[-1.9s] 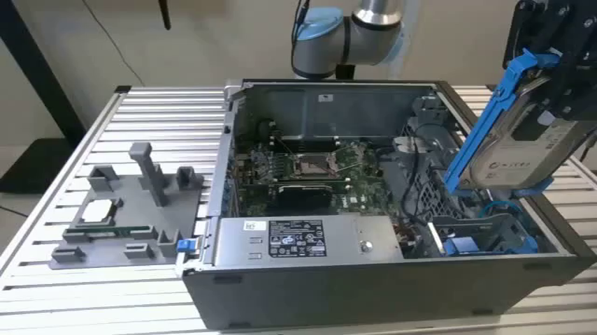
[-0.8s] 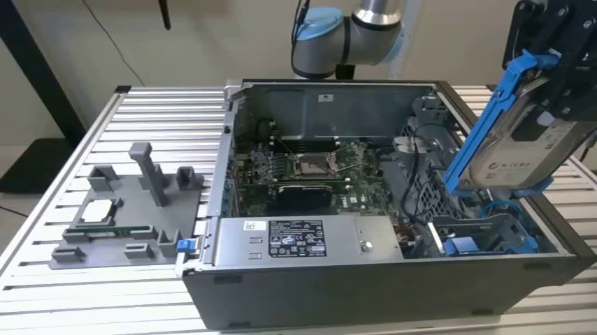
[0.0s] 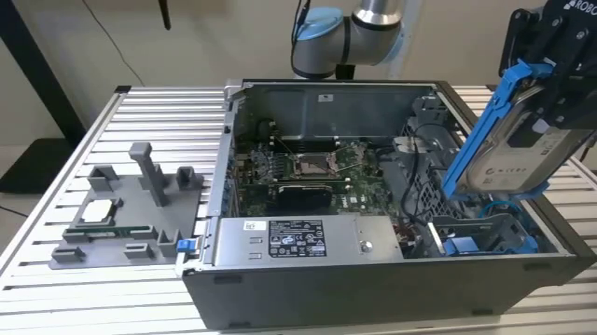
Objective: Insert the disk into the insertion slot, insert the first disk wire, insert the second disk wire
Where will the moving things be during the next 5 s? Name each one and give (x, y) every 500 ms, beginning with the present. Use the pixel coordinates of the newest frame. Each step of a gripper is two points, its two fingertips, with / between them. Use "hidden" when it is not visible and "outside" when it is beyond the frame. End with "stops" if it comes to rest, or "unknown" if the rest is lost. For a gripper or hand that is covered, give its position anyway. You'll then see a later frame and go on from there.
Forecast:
hard disk in blue caddy: (522, 136) (522, 143) (521, 150) (520, 156) (520, 163) (518, 168) (516, 172) (514, 174) (512, 177) (510, 180) (507, 181)
gripper: (511, 137)/(511, 137) (508, 142)/(508, 142) (508, 148)/(508, 148) (510, 155)/(510, 155) (512, 164)/(512, 164) (509, 170)/(509, 170) (507, 174)/(507, 174) (506, 174)/(506, 174) (504, 177)/(504, 177) (502, 180)/(502, 180) (499, 181)/(499, 181)

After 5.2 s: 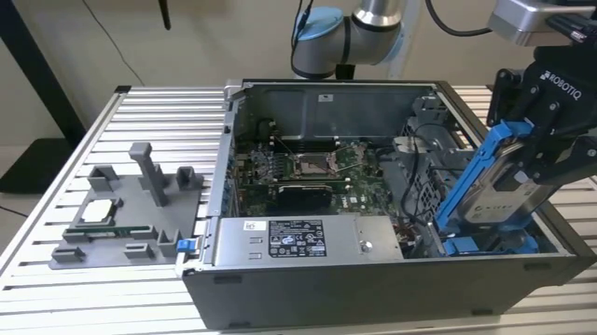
hard disk in blue caddy: (506, 181) (505, 183) (503, 186) (501, 190) (498, 194) (495, 197) (493, 201) (490, 205) (487, 208) (486, 210) (483, 213)
gripper: (498, 180)/(498, 180) (497, 181)/(497, 181) (496, 184)/(496, 184) (494, 187)/(494, 187) (491, 190)/(491, 190) (489, 194)/(489, 194) (486, 197)/(486, 197) (483, 201)/(483, 201) (481, 204)/(481, 204) stops

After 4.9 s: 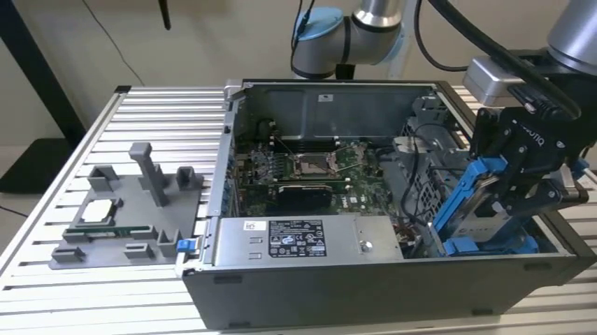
hard disk in blue caddy: (485, 210) (475, 227) (464, 248) stops
gripper: (479, 207)/(479, 207) (467, 173)/(506, 231) (469, 171)/(508, 229) (474, 162)/(515, 220) (472, 156)/(511, 215) (471, 149)/(507, 207) (470, 146)/(504, 203) (467, 144)/(500, 199) stops

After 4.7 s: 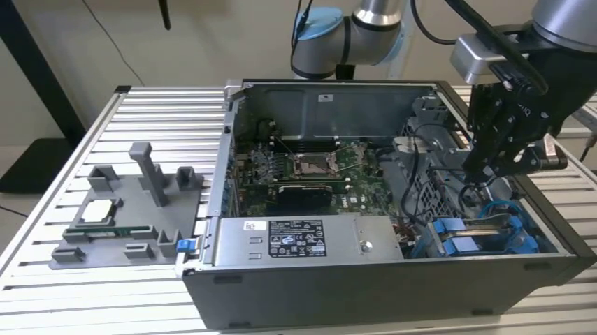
black disk cable: (458, 180) (458, 180) (458, 180) (458, 180) (459, 182) (460, 183) (462, 185) (465, 186) stops
gripper: (464, 142)/(497, 196) (464, 142)/(497, 196) (467, 151)/(491, 191) (474, 174)/(474, 174) (475, 176)/(475, 176) (479, 182)/(479, 182) (484, 185)/(484, 185) (489, 189)/(489, 189) (492, 190)/(492, 190) (494, 192)/(494, 192) (497, 194)/(497, 194)

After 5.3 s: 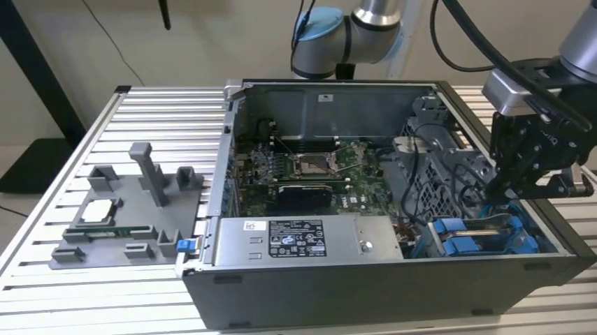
gripper: (497, 198)/(497, 198) (497, 206)/(497, 206) (498, 211)/(498, 211) (496, 214)/(496, 214) (494, 217)/(494, 217) (497, 213)/(497, 213) (504, 207)/(504, 207) (506, 209)/(506, 209) (506, 209)/(506, 209) (492, 177)/(532, 233) (496, 172)/(537, 228)

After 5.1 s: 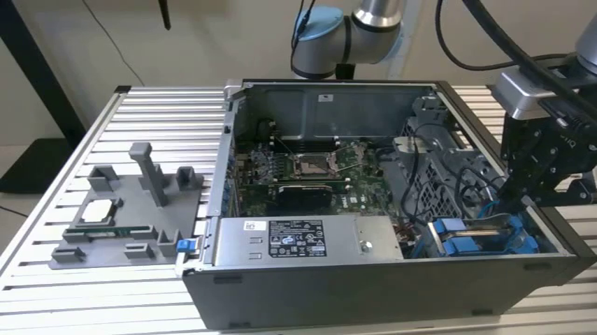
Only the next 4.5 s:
gripper: (497, 170)/(538, 227) (497, 168)/(539, 225) (499, 177)/(530, 219) (506, 205)/(506, 205) (503, 210)/(503, 210) (503, 212)/(503, 212) (503, 214)/(503, 214) (503, 214)/(503, 214) (501, 215)/(501, 215) (498, 212)/(498, 212)

